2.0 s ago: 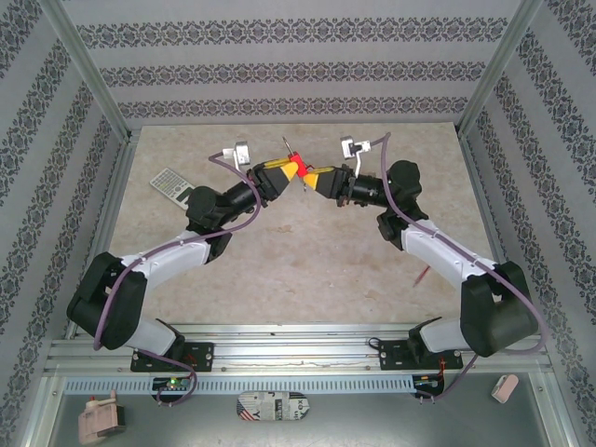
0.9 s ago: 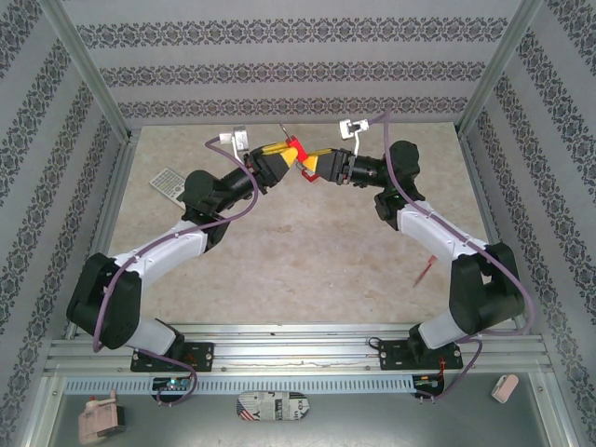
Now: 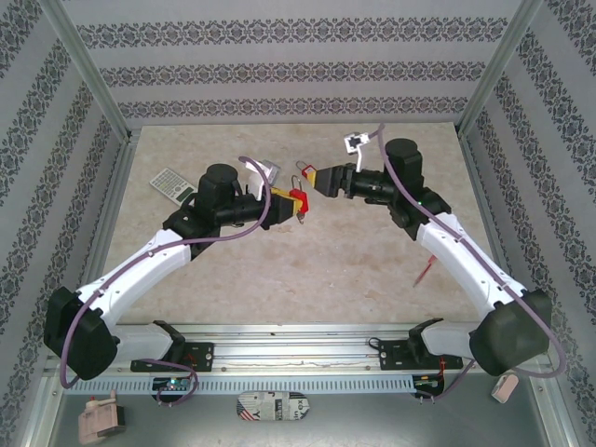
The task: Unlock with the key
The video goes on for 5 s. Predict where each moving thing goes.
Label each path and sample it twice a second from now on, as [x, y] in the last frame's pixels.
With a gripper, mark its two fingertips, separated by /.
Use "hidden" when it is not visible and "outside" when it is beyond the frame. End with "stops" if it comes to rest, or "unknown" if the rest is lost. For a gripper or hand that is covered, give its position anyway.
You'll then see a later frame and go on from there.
red padlock with long shackle: [299, 197] [343, 229] [368, 249] [368, 249] [367, 249] [367, 248] [368, 246] [373, 201] stops
small key with ring: [301, 218] [354, 234] [386, 243] hidden hidden hidden hidden hidden hidden hidden hidden
robot's left gripper: [293, 199]/[298, 203] [295, 202]/[296, 203] [288, 205]/[307, 216] [297, 218]/[316, 234] [320, 245]/[333, 260] [339, 248]/[349, 260] [342, 250]/[355, 258] [356, 225]/[368, 229] [366, 209]/[373, 210] [374, 211]/[374, 211] [370, 216]/[370, 216]
robot's right gripper: [309, 176]/[321, 174] [305, 187]/[322, 184] [362, 224]/[386, 233] [355, 237]/[377, 252] [355, 242]/[376, 256] [360, 238]/[375, 247] [365, 237]/[374, 242] [375, 185]/[385, 190] [377, 187]/[386, 193] [375, 187]/[384, 193] [373, 192]/[383, 197]

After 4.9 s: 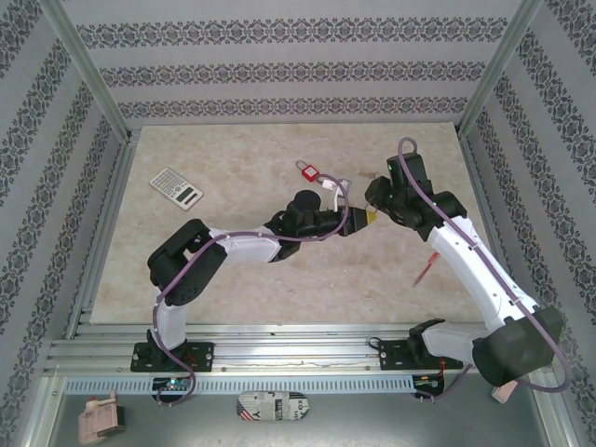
red padlock with long shackle: [372, 205] [370, 207] [364, 208] [364, 209] [364, 212] [362, 213] [361, 215] [364, 221] [365, 240] [362, 259] [352, 256]
robot's left gripper: [371, 216]/[371, 216] [366, 222]/[366, 222] [359, 226]/[359, 226] [325, 222]/[349, 234] [323, 220]/[343, 228] [335, 218]/[349, 221] [343, 217]/[355, 218] [334, 233]/[347, 233] [285, 217]/[309, 218] [250, 208]/[279, 211] [238, 211]/[269, 214]
robot's right gripper: [374, 191]/[383, 196] [373, 193]/[382, 199] [366, 197]/[375, 202] [368, 192]/[377, 197] [368, 193]/[377, 197] [364, 194]/[373, 198] [358, 196]/[367, 200] [360, 199]/[369, 203] [368, 238]/[377, 241] [356, 249]/[365, 252] [345, 247]/[354, 250]

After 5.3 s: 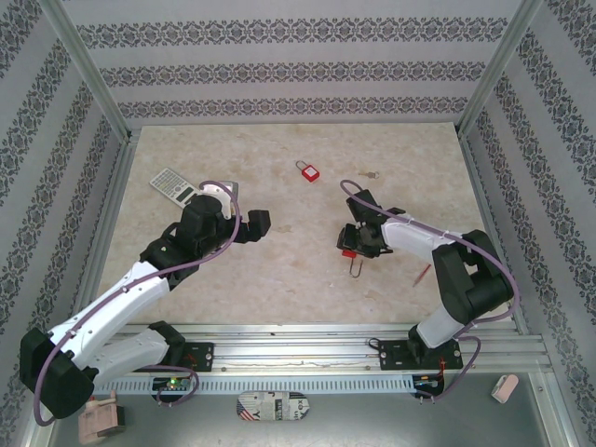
robot's left gripper: [234, 211]/[265, 214] [232, 211]/[264, 214] [253, 200]/[282, 201] [254, 193]/[281, 190] [247, 193]/[274, 189] [247, 193]/[272, 189] [246, 194]/[272, 189] [247, 195]/[272, 190] [245, 195]/[270, 190] [245, 195]/[271, 190] [277, 188]/[292, 175]
robot's right gripper: [344, 245]/[358, 250] [344, 240]/[362, 246] [338, 208]/[369, 211] [310, 176]/[334, 169] [307, 175]/[327, 170] [356, 170]/[376, 170] [371, 170]/[386, 171] [373, 171]/[383, 172] [374, 175]/[381, 176] [379, 174]/[380, 174] [368, 156]/[369, 156]

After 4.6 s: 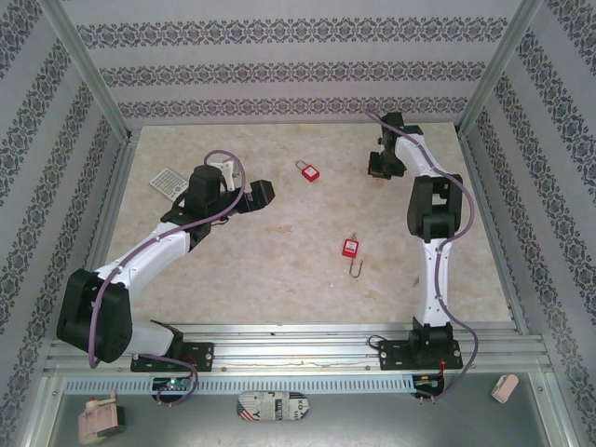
brass key with ring: [370, 174] hidden hidden [325, 198] [323, 199] [321, 199] [324, 204] [325, 206] [319, 204] [296, 188] [300, 192]
robot's left gripper: [247, 194]/[272, 189] [288, 191]/[299, 175] [321, 205]/[320, 180] [325, 204]/[320, 179] [327, 205]/[322, 179] [327, 205]/[322, 183] [325, 201]/[323, 188] [324, 195]/[323, 193] [316, 195]/[316, 194] [293, 175]/[293, 175] [298, 178]/[298, 178]
robot's right gripper: [378, 177]/[379, 177] [365, 151]/[366, 151] [332, 175]/[333, 175] [328, 192]/[329, 192] [326, 193]/[327, 193] [323, 195]/[323, 195] [327, 206]/[327, 206] [331, 206]/[332, 206] [327, 207]/[333, 208] [317, 193]/[326, 197] [301, 190]/[307, 193]

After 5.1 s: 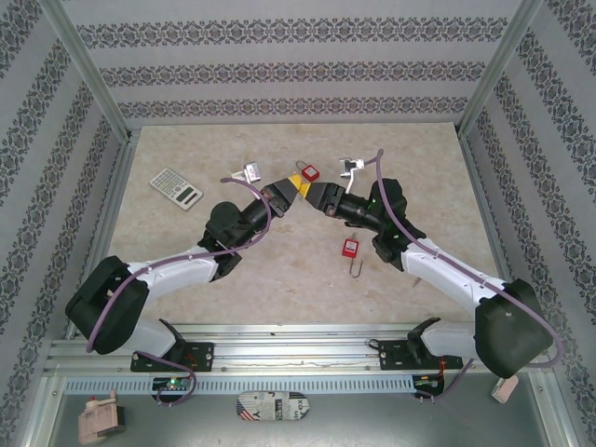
red padlock with closed shackle: [309, 172] [309, 172] [309, 172] [309, 172] hidden hidden hidden [307, 171] [300, 177] [283, 195] [282, 199]
brass key with ring: [301, 192] [300, 191] [302, 194] [316, 197] [324, 202] [332, 207] [334, 210] [332, 212] stops
robot's left gripper: [299, 177]/[299, 177] [297, 176]/[297, 176] [293, 182]/[299, 181] [265, 175]/[290, 166] [284, 184]/[311, 179] [293, 183]/[318, 179] [301, 177]/[324, 173] [291, 174]/[313, 171] [284, 176]/[301, 175] [260, 202]/[277, 200] [267, 202]/[289, 197]
robot's right gripper: [300, 188]/[304, 190] [297, 186]/[299, 187] [299, 190]/[299, 190] [319, 203]/[320, 203] [334, 208]/[335, 208] [339, 212]/[339, 212] [338, 215]/[338, 215] [336, 217]/[336, 217] stops

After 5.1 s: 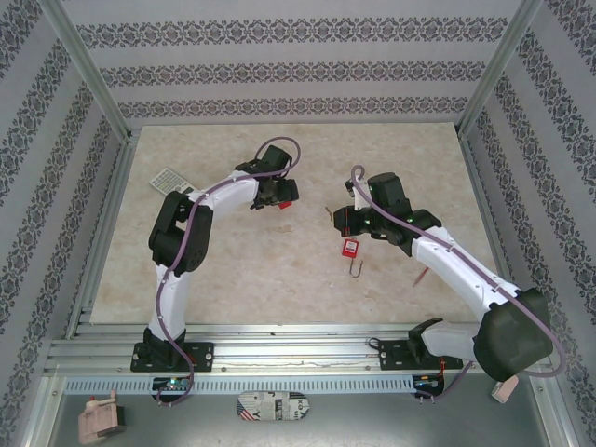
red padlock with closed shackle: [283, 199] [283, 199] [284, 199] [282, 199] [276, 210] [275, 197] [273, 184] [273, 177] [272, 181] [274, 184] [277, 187]
brass key with ring: [330, 213] [332, 220] [339, 221] [341, 220] [335, 222] [318, 217] [301, 212] [289, 208] [286, 206] stops
robot's left gripper: [268, 201]/[290, 196] [275, 199]/[295, 193] [275, 200]/[291, 195] [276, 200]/[287, 198] [272, 209]/[279, 207] [277, 185]/[282, 180] [275, 179]/[277, 172] [269, 181]/[271, 174] [269, 183]/[271, 176] [271, 186]/[273, 179] [274, 188]/[277, 181]
robot's right gripper: [333, 219]/[334, 219] [336, 225]/[337, 224] [343, 226]/[343, 226] [344, 225]/[344, 225] [339, 227]/[340, 227] [326, 225]/[327, 225] [301, 217]/[302, 217] [292, 213]/[293, 213] [290, 212]/[290, 212] stops

